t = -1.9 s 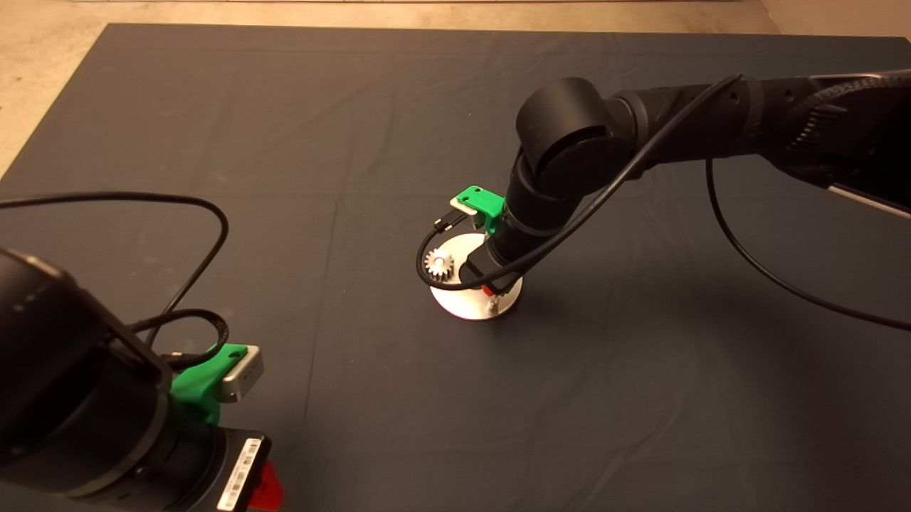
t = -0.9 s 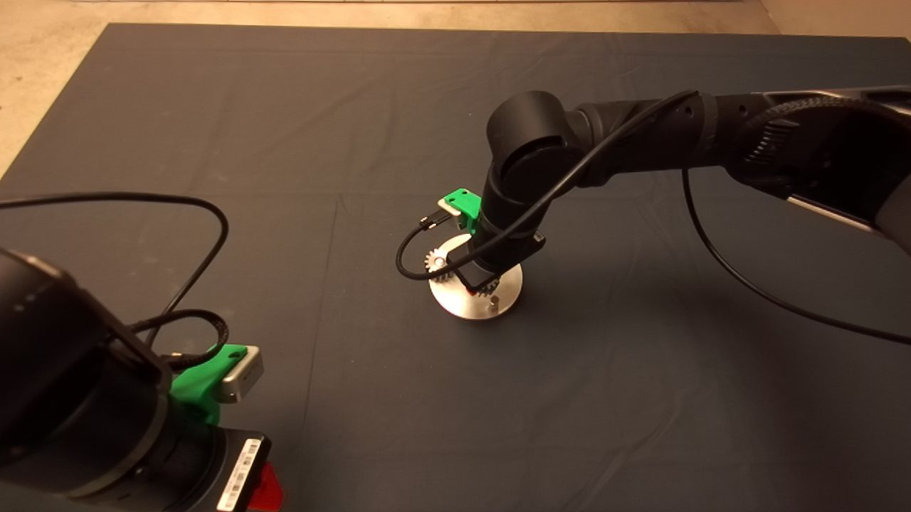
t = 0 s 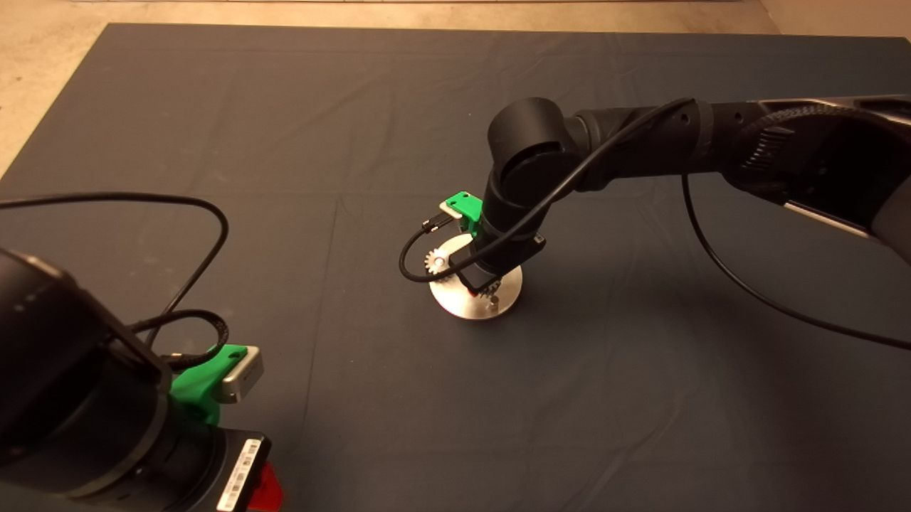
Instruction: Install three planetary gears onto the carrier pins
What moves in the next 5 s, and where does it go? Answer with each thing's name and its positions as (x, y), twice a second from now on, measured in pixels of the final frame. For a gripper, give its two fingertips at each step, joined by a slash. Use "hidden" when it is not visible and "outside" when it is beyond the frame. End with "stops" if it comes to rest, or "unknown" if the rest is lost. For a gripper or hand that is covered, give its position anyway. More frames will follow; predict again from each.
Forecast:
robot's right gripper: (475, 290)/(495, 278) (477, 290)/(496, 277) (479, 292)/(499, 279) (479, 296)/(498, 283) (479, 305)/(498, 291) stops

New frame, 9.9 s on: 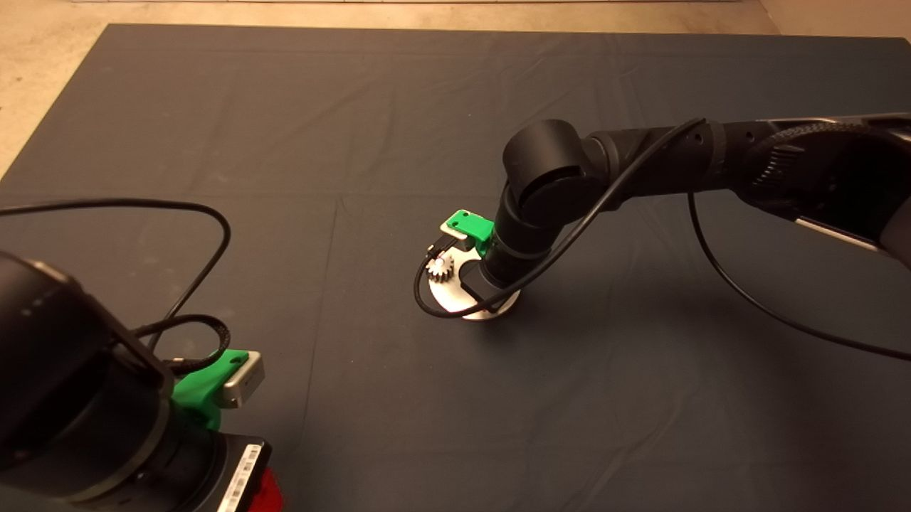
robot's right gripper: (485, 306)/(501, 289) (484, 306)/(500, 290) (483, 308)/(498, 291) (491, 279)/(508, 263) (492, 296)/(507, 278) (501, 328)/(516, 310) (500, 299)/(514, 280) (499, 293)/(514, 273) (497, 291)/(512, 273) (493, 309)/(508, 291) (492, 309)/(507, 291)

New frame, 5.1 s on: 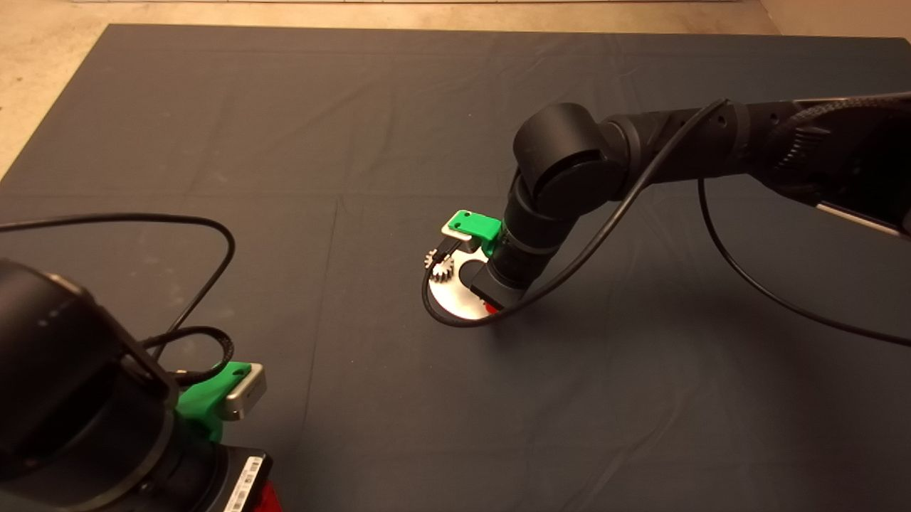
robot's right gripper: (492, 309)/(507, 290) (494, 310)/(506, 290) (496, 311)/(504, 290) (498, 308)/(502, 285) (498, 308)/(499, 285) (498, 308)/(498, 284) (494, 297)/(494, 273) (493, 297)/(493, 273) (494, 297)/(493, 274) (497, 300)/(496, 277) (499, 307)/(498, 283)

